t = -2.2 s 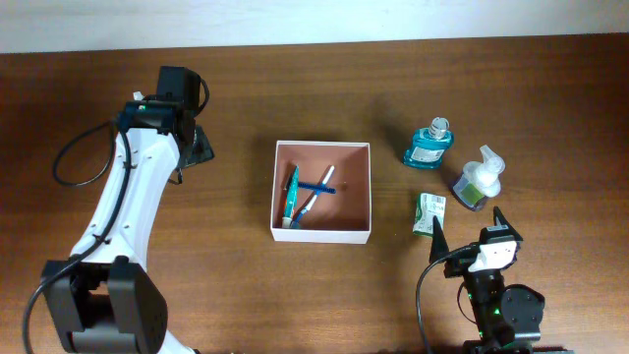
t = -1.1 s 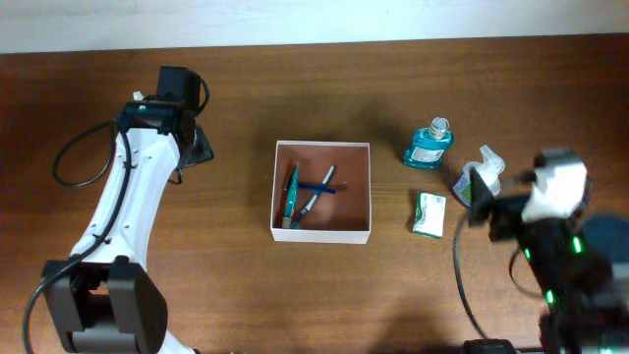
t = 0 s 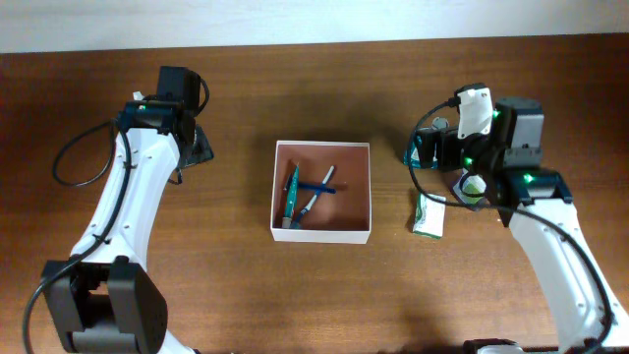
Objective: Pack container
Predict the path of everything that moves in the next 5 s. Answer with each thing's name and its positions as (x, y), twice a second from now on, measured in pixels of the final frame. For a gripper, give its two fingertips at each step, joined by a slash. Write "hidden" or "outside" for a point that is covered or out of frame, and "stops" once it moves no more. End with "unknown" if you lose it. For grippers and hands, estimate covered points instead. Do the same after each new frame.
teal mouthwash bottle: (429, 146) (429, 146) (429, 146) (429, 146) (429, 146) (429, 146) (429, 146) (431, 142) (432, 128) (386, 133) (348, 142)
robot's right gripper: (414, 134)/(459, 124) (421, 121)/(461, 114) (416, 126)/(451, 117) (422, 123)/(448, 118) (422, 123)/(447, 118) (424, 126)/(443, 122) (427, 124)/(440, 121) (429, 125)/(440, 123) (429, 100)/(441, 97) (377, 103)/(387, 100) (342, 113)/(352, 111)

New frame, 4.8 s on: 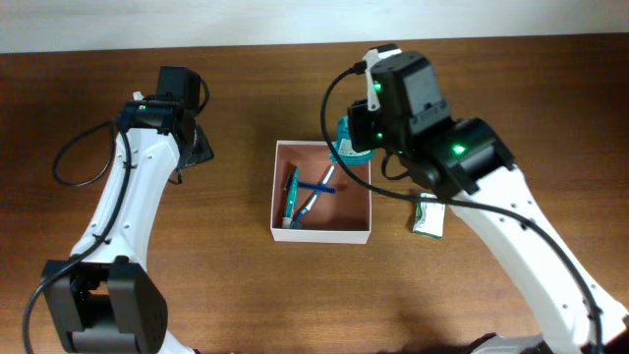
teal mouthwash bottle: (355, 137) (341, 147) (340, 150) (343, 152) (343, 154) (339, 155) (343, 157) (349, 160) (360, 176) (366, 198) (362, 208)
white open box: (321, 192) (321, 192) (321, 192) (321, 192) (321, 192) (321, 192) (322, 192) (322, 193) (329, 197) (335, 201) (336, 202)
toothpaste tube: (291, 197) (291, 197) (291, 197) (291, 197) (294, 197) (294, 197) (294, 196) (295, 196) (303, 194) (309, 194) (310, 194)
blue and white toothbrush: (313, 197) (313, 197) (313, 197) (314, 197) (317, 199) (317, 199) (318, 200) (319, 201) (325, 206) (328, 210) (328, 210)
blue razor: (311, 187) (311, 187) (311, 187) (311, 186) (311, 185) (311, 185) (312, 184) (313, 183) (323, 185) (332, 189) (334, 190)
robot's right gripper: (354, 109)/(364, 106) (335, 120)/(344, 117) (335, 122)/(344, 120) (335, 123)/(343, 121) (334, 124)/(343, 122) (332, 127)/(349, 123) (339, 124)/(342, 123) (344, 128)/(348, 127) (357, 142)/(361, 141) (353, 174)/(357, 170) (348, 184)/(351, 181)

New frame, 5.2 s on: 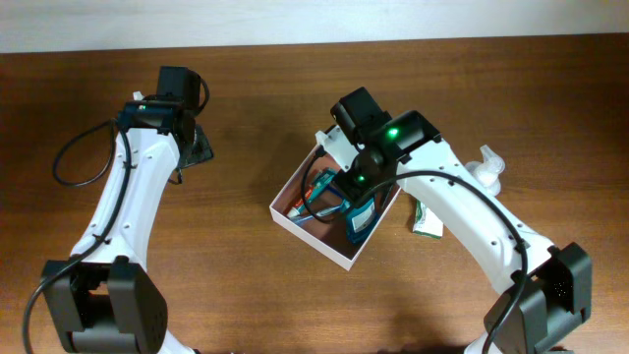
teal mouthwash bottle: (360, 211) (353, 209) (346, 207) (339, 205) (339, 205) (338, 205) (337, 203) (329, 198) stops
white open box: (336, 202) (336, 202) (336, 202) (336, 202) (336, 201) (335, 201) (332, 199) (325, 195) stops
toothpaste tube: (310, 194) (309, 195) (308, 196) (307, 197) (306, 197) (305, 197) (303, 197) (295, 197) stops
blue and white toothbrush: (328, 210) (328, 210) (328, 210) (328, 210) (328, 210) (328, 210) (326, 208) (322, 203) stops
robot's right gripper: (348, 189)/(351, 186) (343, 195)/(355, 183) (346, 192)/(351, 187) (355, 181)/(355, 181) (388, 205)/(389, 205) (395, 229)/(395, 229) (399, 192)/(399, 192) (379, 172)/(379, 172) (369, 155)/(369, 155) (404, 132)/(405, 132) (436, 114)/(474, 113)

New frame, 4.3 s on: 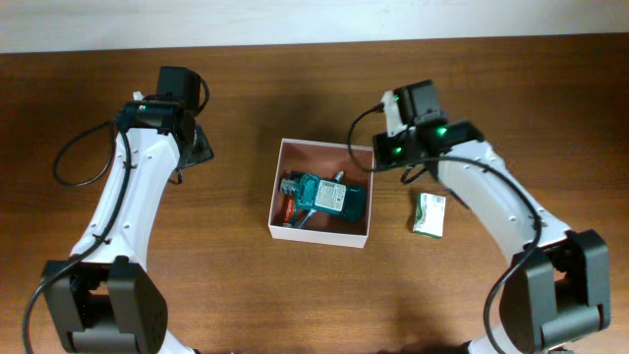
clear soap pump bottle: (479, 180) (479, 180) (479, 180) (479, 180) (479, 180) (479, 180) (479, 181) (479, 182) (466, 169) (451, 152) (411, 144)
robot's right gripper: (385, 147)/(385, 147) (427, 109)/(448, 108) (434, 122)/(486, 121) (450, 138)/(504, 140) (472, 145)/(528, 151) (475, 150)/(515, 153) (464, 151)/(496, 151) (472, 161)/(498, 161) (485, 163)/(498, 164) (483, 151)/(491, 152) (412, 118)/(420, 115)

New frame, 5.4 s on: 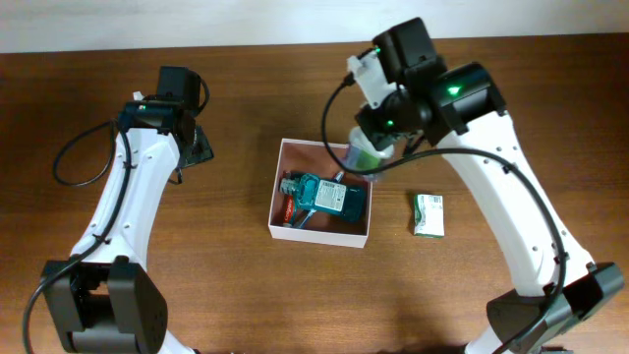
clear soap pump bottle: (370, 147) (344, 134) (324, 141) (319, 148) (318, 155) stops
robot's right gripper: (367, 121)/(374, 116) (336, 115)/(342, 108) (317, 122)/(321, 115) (310, 125)/(314, 119) (308, 132)/(313, 124) (306, 140)/(318, 122) (303, 127)/(328, 97) (402, 133)/(448, 121) (415, 173)/(460, 172) (411, 205)/(454, 206) (409, 206)/(449, 209)

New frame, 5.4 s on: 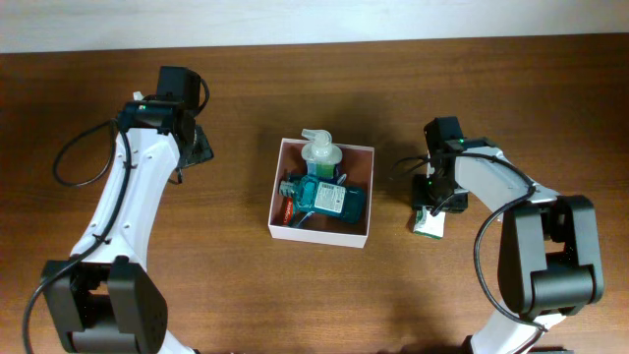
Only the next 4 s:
green and white soap packet: (429, 216) (429, 216) (431, 209) (401, 191) (367, 183) (340, 191) (335, 193) (340, 205) (340, 211)
robot's right gripper: (418, 206)/(440, 207) (420, 206)/(438, 207) (420, 200)/(438, 202) (409, 152)/(429, 152) (345, 176)/(364, 171) (316, 180)/(335, 172) (311, 185)/(326, 171) (314, 204)/(324, 188) (314, 214)/(323, 197)

